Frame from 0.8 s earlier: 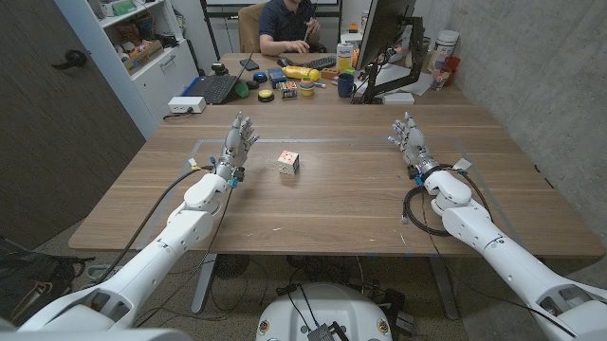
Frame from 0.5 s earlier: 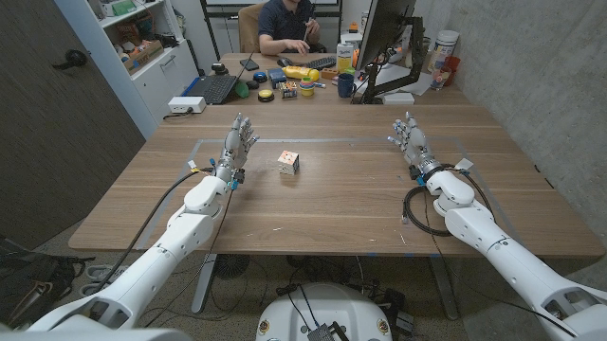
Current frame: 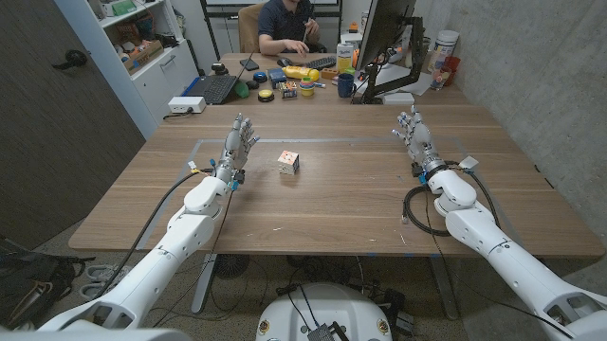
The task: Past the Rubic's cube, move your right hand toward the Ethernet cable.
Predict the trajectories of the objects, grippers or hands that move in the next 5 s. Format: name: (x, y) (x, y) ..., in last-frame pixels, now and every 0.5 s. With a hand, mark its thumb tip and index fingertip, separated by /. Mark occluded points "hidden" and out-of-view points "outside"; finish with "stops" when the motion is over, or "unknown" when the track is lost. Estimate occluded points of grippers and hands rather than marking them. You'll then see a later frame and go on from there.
right robot hand: (393, 132)/(413, 106) (411, 123)/(429, 96) (432, 107)/(446, 87) (450, 88)/(462, 82) (444, 96)/(471, 80) (432, 111)/(459, 87) (423, 129)/(448, 103) (421, 149)/(444, 128) (419, 170)/(437, 151) (420, 183)/(430, 167) (421, 185)/(426, 173)

